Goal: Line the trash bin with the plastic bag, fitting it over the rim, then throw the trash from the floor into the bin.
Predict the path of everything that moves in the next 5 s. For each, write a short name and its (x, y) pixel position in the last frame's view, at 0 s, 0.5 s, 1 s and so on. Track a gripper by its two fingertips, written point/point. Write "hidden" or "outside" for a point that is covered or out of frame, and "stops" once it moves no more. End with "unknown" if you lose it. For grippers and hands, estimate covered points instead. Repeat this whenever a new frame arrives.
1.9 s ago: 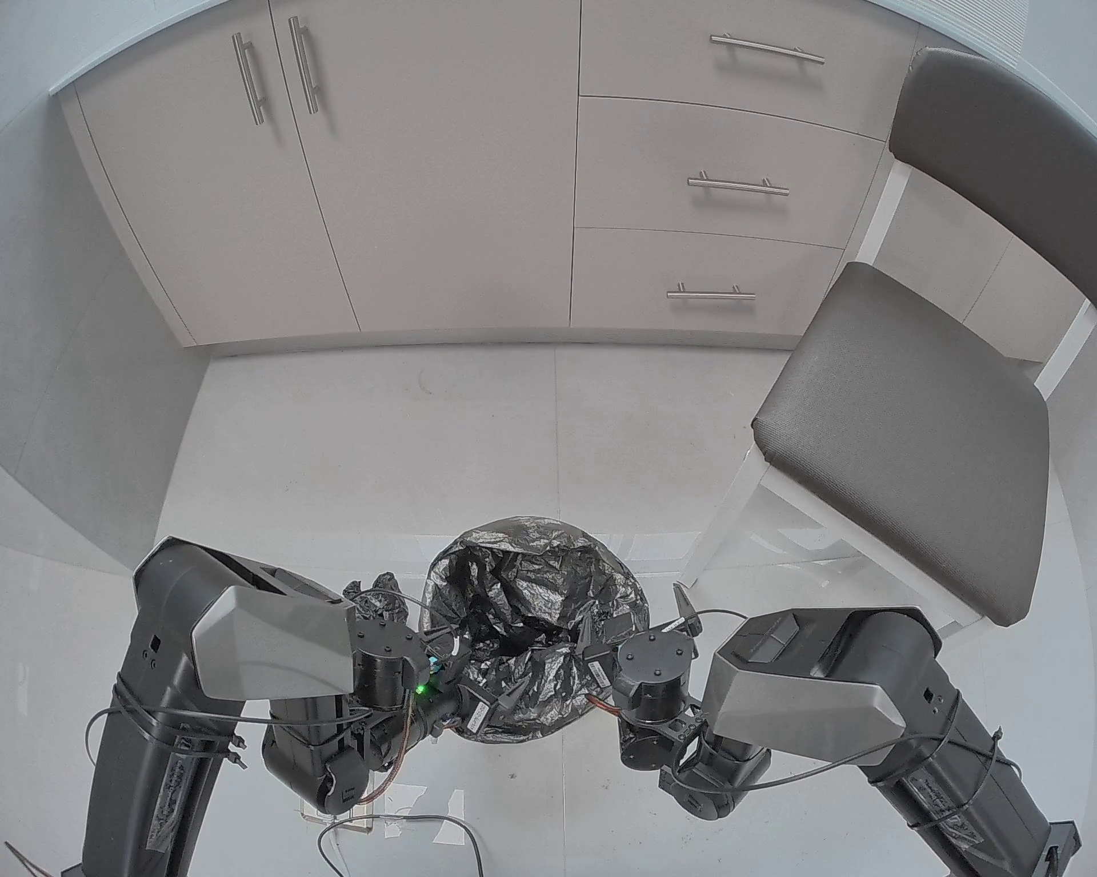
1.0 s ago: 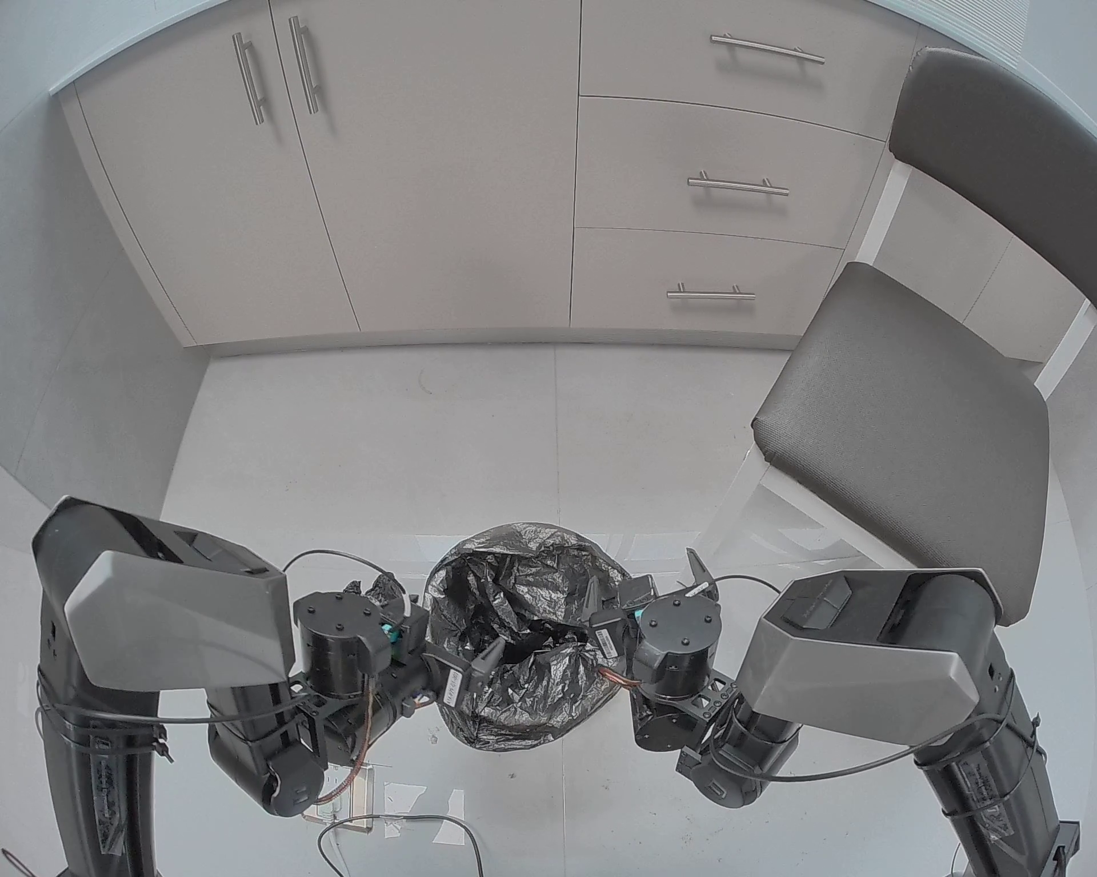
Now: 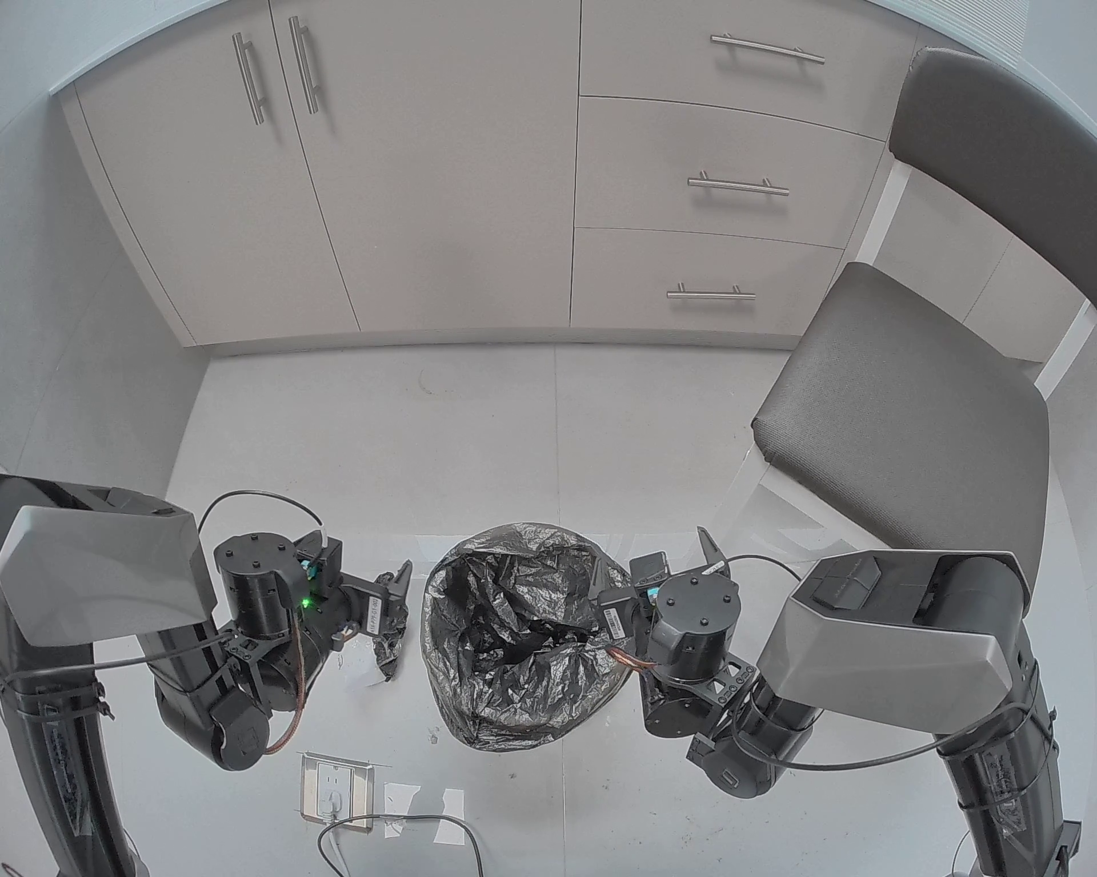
crumpled black and white plastic trash: (374, 629) (374, 629) (374, 629) (376, 634) (387, 654) stops
robot's left gripper: (319, 537)/(403, 563) (272, 517)/(345, 534) (278, 430)/(345, 439) (292, 574)/(349, 589) (294, 642)/(349, 658) (274, 589)/(332, 596) (309, 590)/(370, 582) (341, 615)/(403, 603) (350, 621)/(415, 615) (358, 607)/(425, 602) (364, 618)/(430, 614)
robot's right gripper: (606, 552)/(697, 528) (608, 559)/(698, 535) (610, 567)/(700, 541) (614, 575)/(702, 548) stops

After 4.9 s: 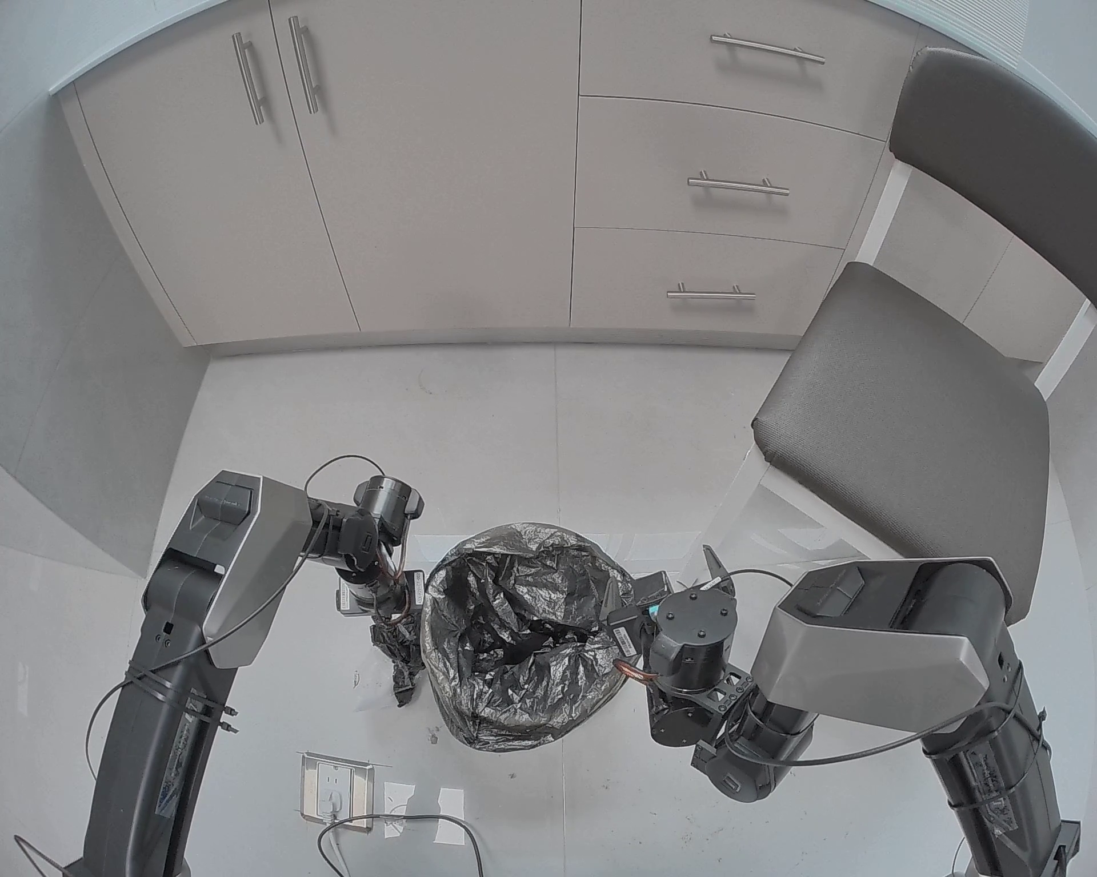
crumpled black and white plastic trash: (387, 654) (387, 656) (381, 665) (378, 667) (369, 640) (355, 594) (428, 582) (482, 608) (496, 612) (511, 617) (523, 621)
robot's left gripper: (363, 612)/(429, 608) (365, 642)/(429, 640) (360, 660)/(422, 661) (387, 663)/(391, 663) (378, 637)/(382, 637) (367, 566)/(372, 567) (454, 539)/(460, 540) (525, 572)/(531, 574) (519, 585)/(524, 587) (523, 586)/(529, 588) (485, 566)/(580, 599)
robot's right gripper: (618, 574)/(704, 546) (620, 577)/(705, 549) (620, 578)/(705, 549) (620, 578)/(706, 550) (627, 579)/(712, 549) (635, 573)/(724, 542) (637, 565)/(726, 534) (641, 558)/(731, 529) stops

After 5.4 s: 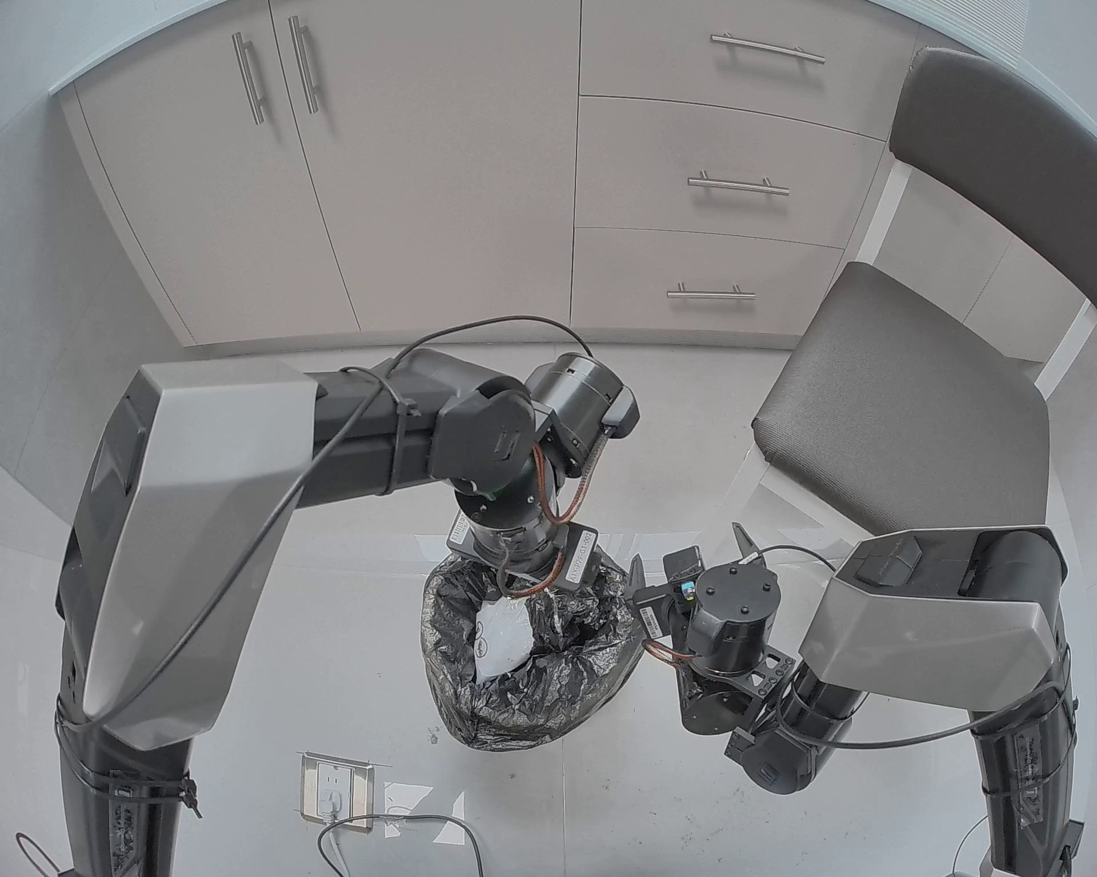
crumpled black and white plastic trash: (523, 623) (523, 627) (523, 630) (528, 644) stops
robot's left gripper: (488, 551)/(576, 581) (540, 576)/(544, 577) (526, 613)/(530, 614) (509, 668)/(512, 668) (510, 667)/(513, 667) (529, 596)/(533, 597) (481, 518)/(485, 520) (310, 518)/(314, 522) (23, 452)/(26, 455) outside outside
robot's right gripper: (643, 553)/(733, 524) (643, 549)/(734, 521) (642, 544)/(733, 517) (643, 541)/(736, 516) (643, 543)/(735, 517) (644, 547)/(736, 518) (680, 536)/(775, 506) (817, 451)/(917, 429) (1084, 306)/outside outside outside

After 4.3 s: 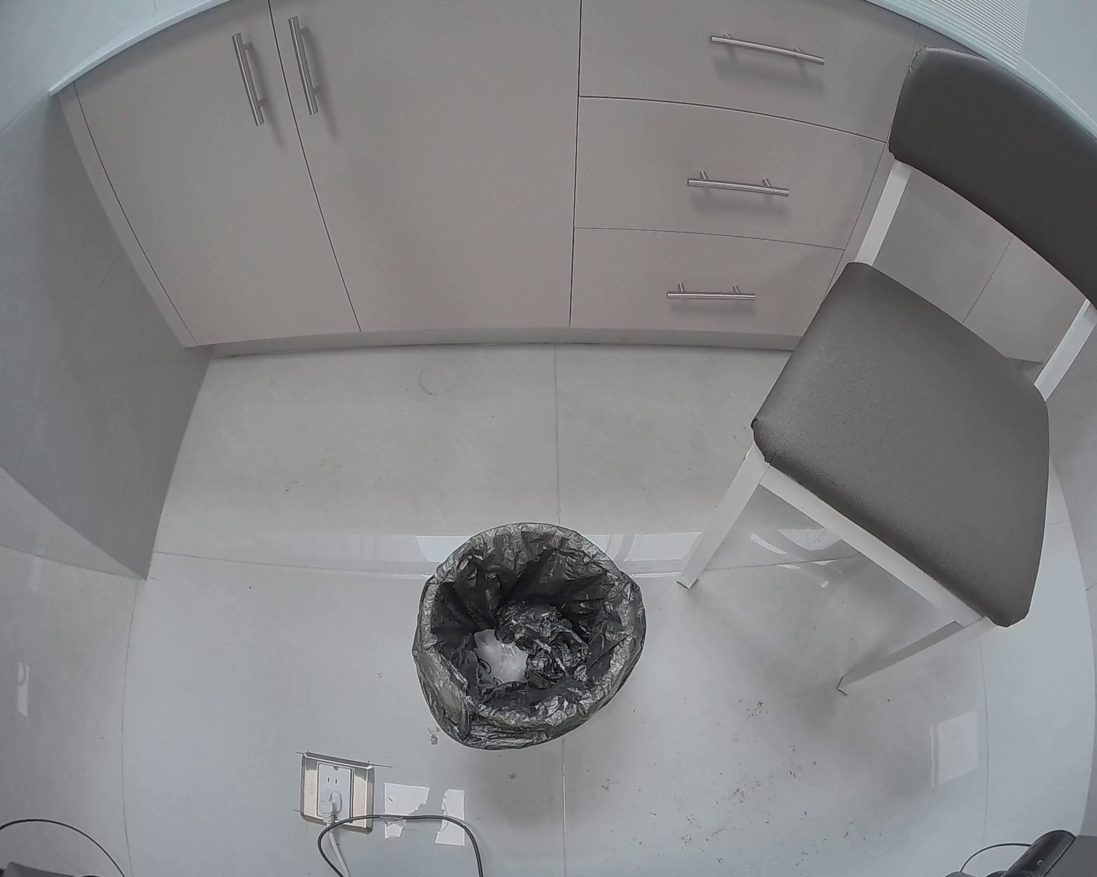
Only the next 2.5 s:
robot's left gripper: outside outside outside (76, 747)/(80, 748) stops
robot's right gripper: outside outside outside outside (1051, 718)/outside (1056, 713)/outside

